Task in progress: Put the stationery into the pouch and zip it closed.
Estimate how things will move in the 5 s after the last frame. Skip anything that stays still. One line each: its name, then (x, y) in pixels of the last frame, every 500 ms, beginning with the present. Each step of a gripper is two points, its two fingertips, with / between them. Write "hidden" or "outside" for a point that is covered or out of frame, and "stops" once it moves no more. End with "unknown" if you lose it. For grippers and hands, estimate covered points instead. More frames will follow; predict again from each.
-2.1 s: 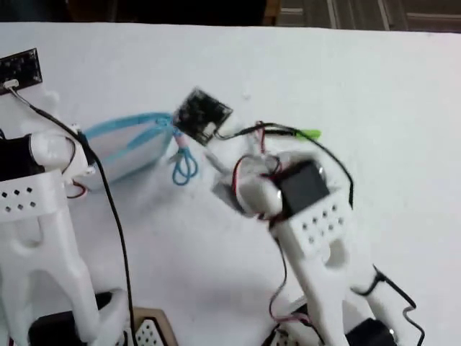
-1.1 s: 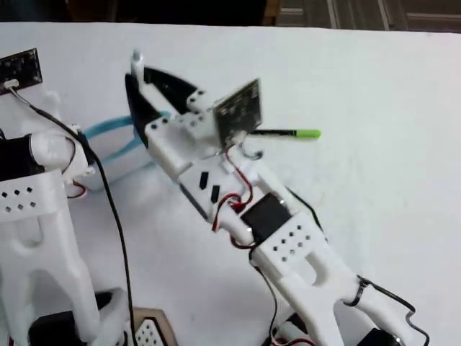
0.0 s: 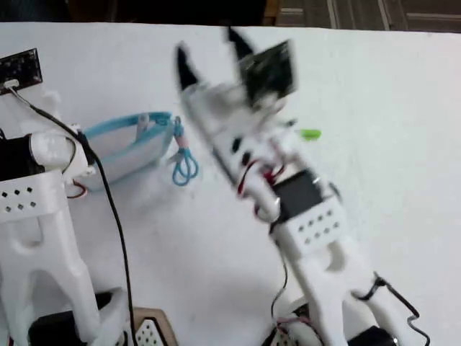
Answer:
translucent pouch with blue zipper: (125, 150) (126, 150) (128, 148) (131, 140) (129, 131) (127, 128) (131, 142) (138, 140) (140, 136) stops
pale blue and white pen: (141, 133) (141, 133) (142, 133) (143, 129) (145, 125) (154, 130) (156, 141) hidden hidden hidden hidden
left gripper: (81, 138)/(88, 144) (81, 138)/(88, 144) (82, 137)/(89, 143) (81, 130)/(88, 135) (73, 126)/(80, 131) (60, 136)/(69, 141) (76, 144)/(85, 148) (88, 118)/(95, 123) (90, 105)/(97, 110) stops
right gripper: (179, 45)/(230, 27) (271, 85)/(310, 76) (262, 106)/(301, 101) (279, 124)/(314, 130) (287, 128)/(320, 135) (287, 128)/(320, 135) (287, 128)/(320, 135) (281, 128)/(315, 134) (285, 123)/(314, 135) (295, 124)/(312, 137) (300, 128)/(309, 136)

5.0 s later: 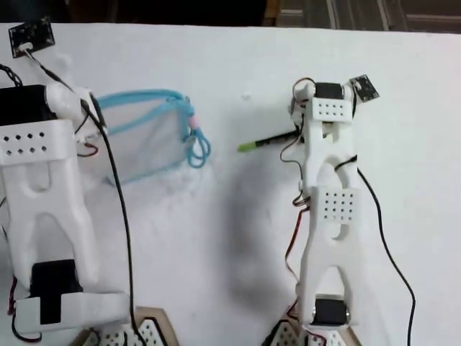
green and black marker: (282, 138) (290, 137) (312, 86) (285, 144) (182, 63) (134, 63) (141, 117) (145, 133) (146, 137) stops
right gripper: (300, 128)/(309, 136) (301, 121)/(310, 128) (317, 63)/(329, 68) (282, 122)/(296, 122) (178, 38)/(198, 32) (125, 50)/(143, 40) (131, 84)/(177, 58) (153, 110)/(200, 84) (178, 134)/(215, 115) (198, 149)/(227, 136) (199, 128)/(223, 119)

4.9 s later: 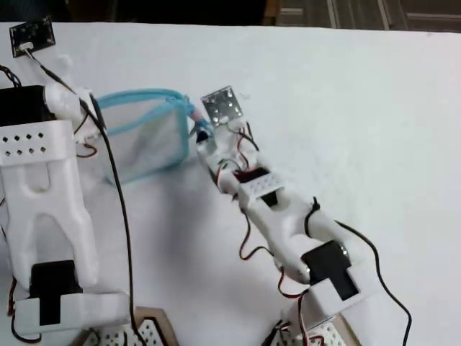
translucent pouch with blue zipper: (141, 136) (141, 136) (141, 136) (142, 137) (143, 138) (155, 138) (182, 140) (199, 168) (179, 171) (168, 171) (160, 170)
left gripper: (91, 105)/(97, 110) (91, 105)/(97, 110) (91, 105)/(97, 110) (92, 106)/(99, 111) (93, 107)/(100, 112) (105, 107)/(111, 112) (117, 98)/(131, 102) (83, 80)/(132, 78) (49, 165)/(109, 163) (64, 175)/(122, 174) (93, 168)/(145, 165)
right gripper: (200, 131)/(225, 121) (194, 116)/(215, 109) (197, 113)/(206, 105) (231, 95)/(240, 89) (265, 77)/(274, 72) (283, 57)/(292, 53) (285, 45)/(295, 41) (233, 59)/(245, 53) (178, 46)/(188, 40) (161, 36)/(172, 30) (154, 28)/(165, 21)

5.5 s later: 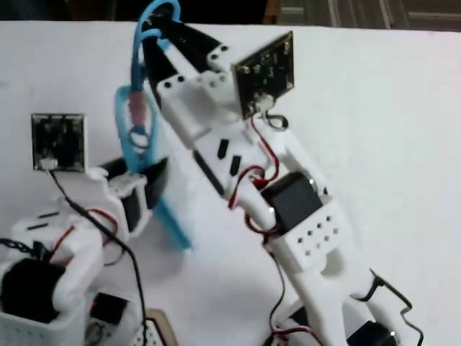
translucent pouch with blue zipper: (152, 169) (153, 165) (142, 179) (135, 185) (134, 184) (133, 171) (131, 150) (130, 129) (138, 134) (148, 155) (141, 174)
left gripper: (121, 160)/(167, 157) (131, 156)/(149, 156) (122, 164)/(136, 165) (102, 175)/(119, 175) (100, 176)/(118, 177) (102, 158)/(119, 159) (104, 128)/(119, 129) (105, 99)/(119, 99) (123, 97)/(135, 98) (144, 125)/(156, 126) (131, 159)/(152, 158)
right gripper: (147, 19)/(158, 12) (155, 17)/(165, 10) (206, 30)/(215, 24) (222, 12)/(232, 7) (242, 6)/(252, 2) (244, 29)/(258, 24) (230, 68)/(252, 60) (216, 108)/(246, 97) (251, 150)/(273, 142) (288, 183)/(298, 180) (281, 197)/(289, 195)

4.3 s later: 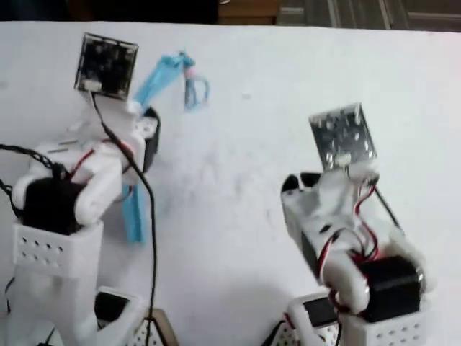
translucent pouch with blue zipper: (147, 147) (150, 167) (129, 184) (108, 201) (85, 215) (72, 223) stops
left gripper: (140, 107)/(151, 108) (151, 152)/(164, 154) (100, 169)/(135, 166) (59, 186)/(108, 179) (56, 198)/(95, 196) (62, 207)/(90, 207) (81, 208)/(99, 209) (91, 210)/(102, 210) (93, 211)/(102, 211) stops
right gripper: (291, 176)/(303, 173) (283, 193)/(291, 191) (278, 203)/(286, 201) (274, 212)/(282, 210) (274, 219)/(282, 217) (275, 227)/(282, 225) (276, 238)/(283, 236) (276, 244)/(283, 241) stops

